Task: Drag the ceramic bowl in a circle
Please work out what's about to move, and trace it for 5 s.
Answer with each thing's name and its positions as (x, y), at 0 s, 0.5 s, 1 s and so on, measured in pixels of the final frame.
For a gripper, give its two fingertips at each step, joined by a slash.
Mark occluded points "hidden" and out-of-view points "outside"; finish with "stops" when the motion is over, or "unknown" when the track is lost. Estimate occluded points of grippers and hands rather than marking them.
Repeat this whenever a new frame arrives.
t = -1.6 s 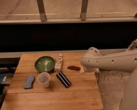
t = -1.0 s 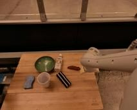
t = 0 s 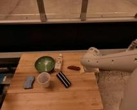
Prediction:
robot's right gripper: (82, 73)/(97, 71) (82, 73)/(97, 71) (79, 69)/(94, 66) (68, 61)/(81, 58) (62, 59)/(75, 55) (62, 59)/(74, 55) (57, 56)/(69, 52) (51, 55)/(62, 49) (48, 56)/(59, 50) (47, 57)/(57, 51) (46, 59)/(56, 52)

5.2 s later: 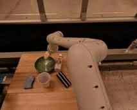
green ceramic bowl: (45, 65) (45, 65) (45, 65) (45, 65) (46, 65) (48, 67) (52, 68) (51, 65) (44, 64) (40, 70) (49, 68)
small white bottle: (59, 63) (59, 63) (59, 63) (59, 63) (60, 63) (62, 64) (64, 63) hidden hidden hidden (65, 61)
robot's right gripper: (46, 59)/(56, 53) (45, 60)/(55, 54) (46, 61)/(55, 56) (47, 63)/(55, 58) (52, 63)/(54, 62) (56, 64)/(56, 64) (60, 63)/(61, 63) (61, 59)/(61, 59) (51, 58)/(51, 58) (47, 63)/(47, 63) (56, 63)/(56, 62)

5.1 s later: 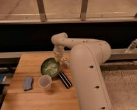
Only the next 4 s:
green ceramic bowl: (50, 68) (52, 63) (45, 62) (41, 67) (47, 69) (52, 66) (46, 67) (42, 68) (45, 68)
robot's right gripper: (57, 62)/(58, 61) (59, 57)/(60, 57) (52, 55)/(52, 55) (48, 60)/(48, 60) (55, 63)/(55, 62) (59, 60)/(60, 60) (52, 58)/(54, 57) (45, 64)/(52, 58) (47, 64)/(54, 58)

